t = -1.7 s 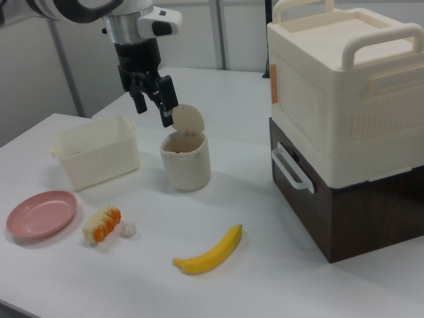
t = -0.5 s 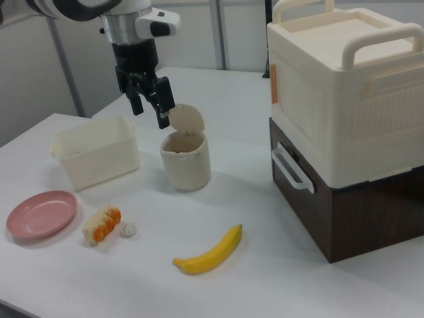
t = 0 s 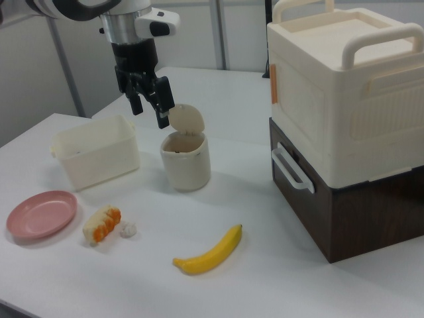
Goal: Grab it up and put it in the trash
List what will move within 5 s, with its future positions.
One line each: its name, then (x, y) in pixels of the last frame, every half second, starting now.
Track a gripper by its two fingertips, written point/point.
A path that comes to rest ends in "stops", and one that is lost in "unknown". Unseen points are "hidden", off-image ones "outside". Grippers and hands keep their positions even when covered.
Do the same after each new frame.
gripper: (164, 126)/(140, 114) (164, 126)/(140, 114) (165, 127)/(140, 118) (164, 133)/(136, 125) (159, 163)/(130, 160) (153, 193)/(124, 195) (145, 219)/(117, 222) (137, 218)/(110, 222) (146, 229)/(119, 236) (148, 227)/(123, 233) (135, 233)/(134, 234)

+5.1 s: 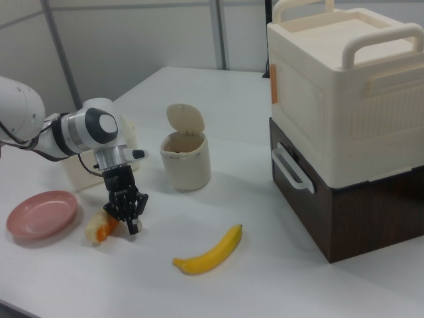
white crumpled paper ball: (134, 226) (134, 225) (134, 223) (136, 222) (137, 221) (139, 219) (139, 215) (139, 211) (140, 207) (142, 207) (144, 208)
gripper: (135, 234)/(135, 234) (141, 228)/(133, 230) (152, 222)/(125, 230) (152, 225)/(128, 234) (139, 233)/(138, 233) (143, 226)/(142, 226) (144, 220)/(139, 221) (152, 206)/(133, 212) (150, 203)/(132, 209) (152, 204)/(135, 210) (145, 210)/(143, 211)

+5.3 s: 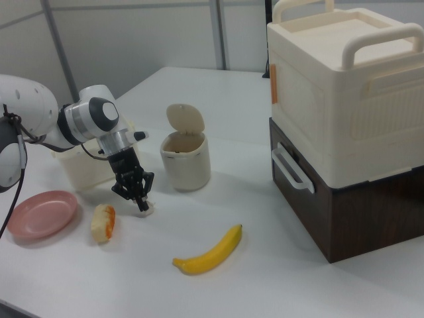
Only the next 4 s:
white crumpled paper ball: (146, 208) (158, 175) (169, 142) hidden hidden hidden hidden hidden hidden
gripper: (146, 210)/(144, 211) (156, 173)/(154, 173) (169, 136)/(167, 136) (178, 140)/(177, 140) (189, 140)/(176, 140) (195, 113)/(173, 106) (163, 99)/(140, 94) (167, 116)/(145, 105) (172, 118)/(150, 104)

